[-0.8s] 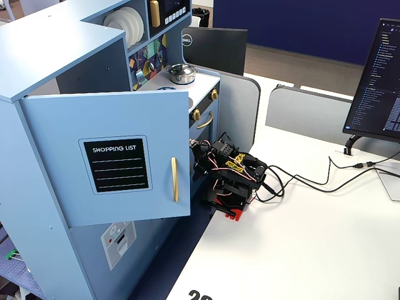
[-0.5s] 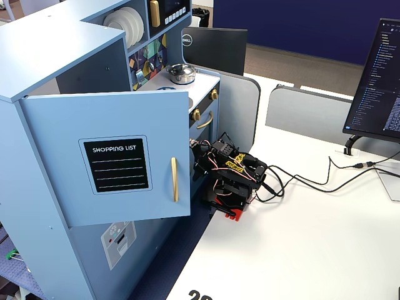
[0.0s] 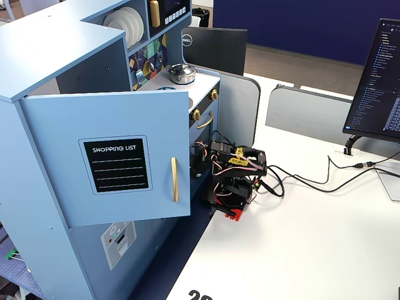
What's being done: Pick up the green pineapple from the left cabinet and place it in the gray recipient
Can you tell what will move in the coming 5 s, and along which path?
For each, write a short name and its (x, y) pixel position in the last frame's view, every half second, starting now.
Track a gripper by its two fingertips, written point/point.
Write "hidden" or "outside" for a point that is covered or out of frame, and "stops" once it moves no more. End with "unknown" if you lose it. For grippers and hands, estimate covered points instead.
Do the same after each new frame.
black robot gripper: (182, 185)/(179, 179) (161, 168)/(159, 157) (145, 163)/(143, 148) (132, 159)/(132, 144) (127, 157)/(128, 145) (130, 148)/(131, 140) (151, 116)/(154, 108) (156, 108)/(160, 100) (149, 117)/(155, 106) (167, 143)/(169, 135) (185, 167)/(182, 162)

